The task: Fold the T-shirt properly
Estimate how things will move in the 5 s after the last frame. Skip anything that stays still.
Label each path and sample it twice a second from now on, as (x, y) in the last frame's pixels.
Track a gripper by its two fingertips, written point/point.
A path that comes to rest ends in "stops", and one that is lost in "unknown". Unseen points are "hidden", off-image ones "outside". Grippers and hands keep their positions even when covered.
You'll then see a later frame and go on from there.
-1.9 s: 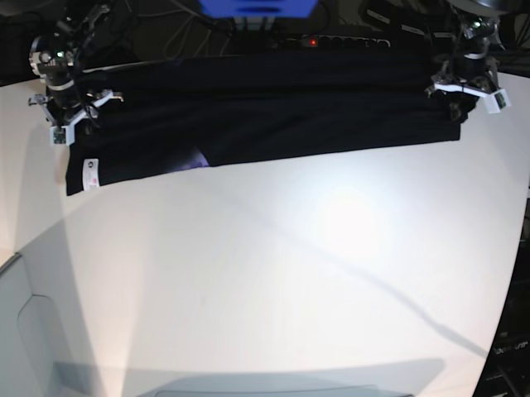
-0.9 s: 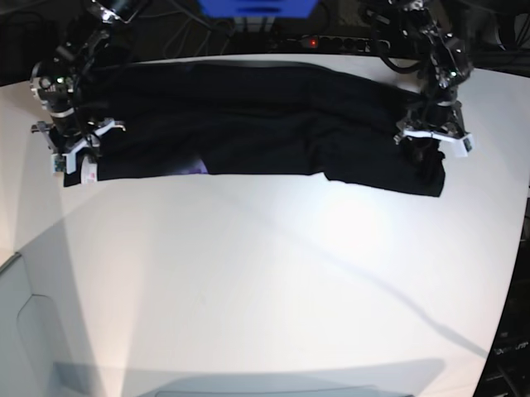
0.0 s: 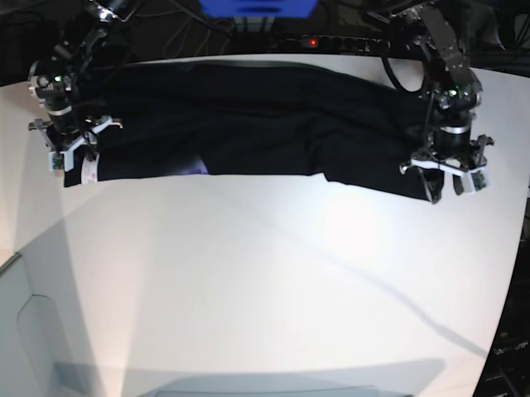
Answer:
robot's left gripper: (453, 193)/(431, 199) (448, 189)/(427, 193) (435, 189)/(433, 190) (453, 166)/(451, 166) (463, 142)/(444, 143) (443, 173)/(423, 175) (464, 149)/(447, 150) (477, 157)/(459, 158) (477, 153)/(460, 156) (474, 143)/(450, 149) (452, 147)/(443, 149)

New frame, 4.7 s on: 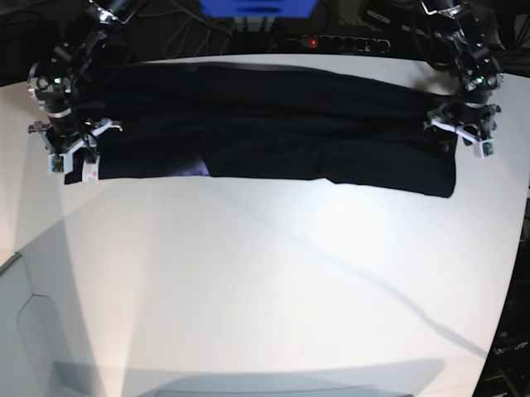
black T-shirt: (259, 126) (261, 129) (261, 129) (267, 132) (271, 138) (248, 138) (221, 138) (214, 139) (208, 139) stops
robot's left gripper: (462, 144)/(439, 149) (450, 152)/(447, 152) (450, 152)/(448, 153) (455, 150)/(453, 150) (472, 148)/(470, 148) (381, 165)/(379, 165) (262, 147)/(259, 145) (230, 148)/(227, 147) (225, 151)/(197, 132) (320, 168)/(287, 155) (400, 166)/(370, 167)
robot's right gripper: (93, 160)/(79, 160) (93, 160)/(79, 160) (87, 174)/(71, 174) (117, 135)/(103, 135) (113, 152)/(99, 152) (112, 153)/(99, 153) (112, 153)/(99, 153) (112, 153)/(99, 153) (112, 153)/(98, 153) (96, 167)/(74, 167) (84, 154)/(64, 151)

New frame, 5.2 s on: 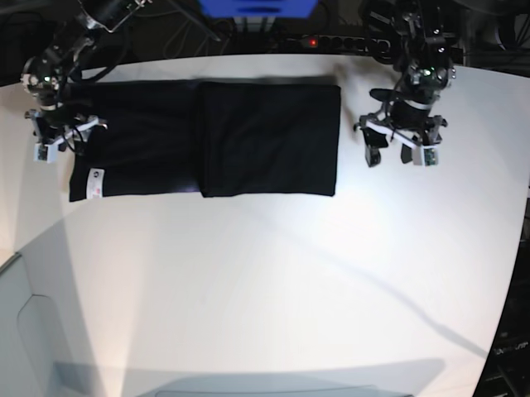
black T-shirt: (206, 139) (207, 141) (208, 142) (221, 145) (253, 147) (266, 147) stops
robot's left gripper: (400, 162)/(371, 163) (384, 152)/(356, 153) (361, 159)/(333, 158) (352, 167)/(323, 168) (350, 170)/(322, 171) (353, 165)/(326, 166) (420, 149)/(391, 153) (437, 145)/(409, 151) (438, 147)/(409, 153) (468, 148)/(440, 157) (470, 149)/(442, 159)
robot's right gripper: (87, 151)/(67, 147) (89, 156)/(85, 156) (93, 174)/(90, 174) (172, 172)/(170, 173) (285, 166)/(283, 168) (318, 159)/(316, 161) (319, 161)/(318, 163) (328, 183)/(308, 209) (262, 158)/(240, 178) (318, 111)/(303, 138) (227, 171)/(204, 191)

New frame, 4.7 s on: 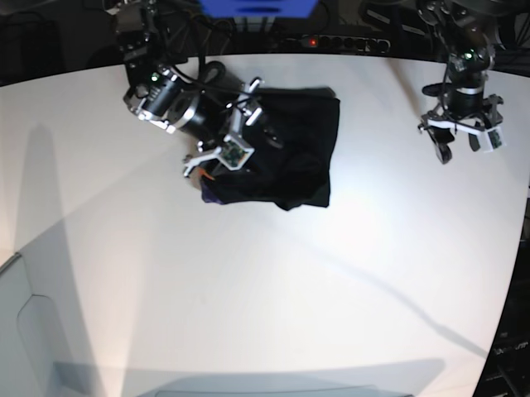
robot's left gripper: (470, 147)/(443, 157) (470, 150)/(442, 159) (471, 150)/(443, 160) (441, 150)/(413, 157) (348, 134)/(319, 134) (323, 152)/(293, 149) (294, 146)/(293, 146) (292, 170)/(291, 169) (293, 166)/(263, 160) (343, 180)/(313, 177) (356, 163)/(325, 160)
robot's right gripper: (280, 142)/(261, 166) (220, 172)/(197, 191) (325, 114)/(313, 141) (291, 158)/(272, 184) (266, 172)/(246, 195) (265, 168)/(244, 191) (249, 178)/(228, 200) (249, 177)/(227, 199) (246, 179)/(224, 201) (236, 185)/(214, 205) (225, 188)/(202, 207)

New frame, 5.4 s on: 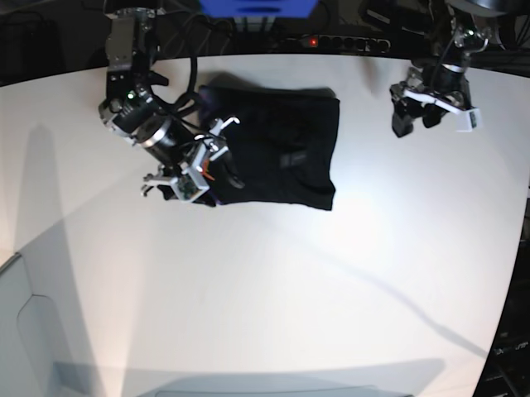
black T-shirt: (268, 146) (268, 146) (268, 146) (267, 146) (267, 146) (267, 146) (267, 146) (266, 146) (278, 144) stops
robot's left gripper: (426, 129)/(400, 135) (333, 132)/(305, 131) (278, 159)/(247, 150) (272, 198)/(243, 191) (303, 175)/(272, 163) (313, 190)/(284, 184) (290, 182)/(281, 179) (288, 164)/(285, 164) (327, 164)/(325, 164) (319, 162)/(297, 157) (351, 161)/(322, 157)
robot's right gripper: (240, 183)/(216, 201) (240, 179)/(216, 197) (230, 176)/(207, 194) (218, 176)/(194, 193) (213, 176)/(189, 193) (213, 177)/(189, 193) (212, 177)/(188, 193) (212, 183)/(188, 199) stops

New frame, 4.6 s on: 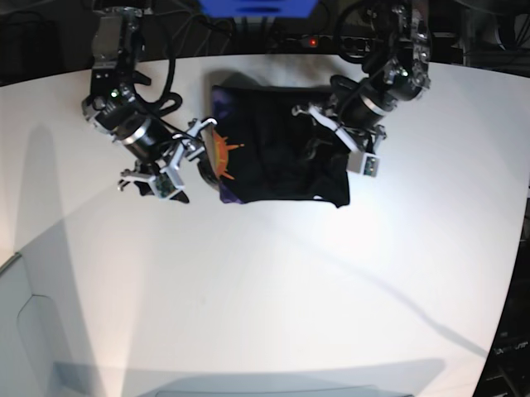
black T-shirt: (281, 144) (281, 144) (281, 144) (281, 144) (284, 141) (298, 133) (304, 130) (306, 130) (309, 131) (312, 133) (313, 134)
robot's left gripper: (317, 159)/(300, 154) (348, 167)/(318, 162) (317, 170)/(295, 167) (309, 173)/(307, 173) (324, 140)/(322, 140) (343, 126)/(329, 125) (347, 125)/(328, 124) (344, 127)/(343, 127) (338, 121)/(337, 121) (364, 109)/(364, 109) (351, 75)/(350, 75)
robot's right gripper: (214, 182)/(190, 198) (214, 182)/(190, 198) (213, 181)/(189, 198) (213, 181)/(189, 197) (213, 182)/(189, 198) (214, 181)/(190, 198) (214, 181)/(190, 198) (269, 151)/(249, 171) (289, 159)/(271, 175) (286, 165)/(269, 181) (286, 167)/(269, 183)

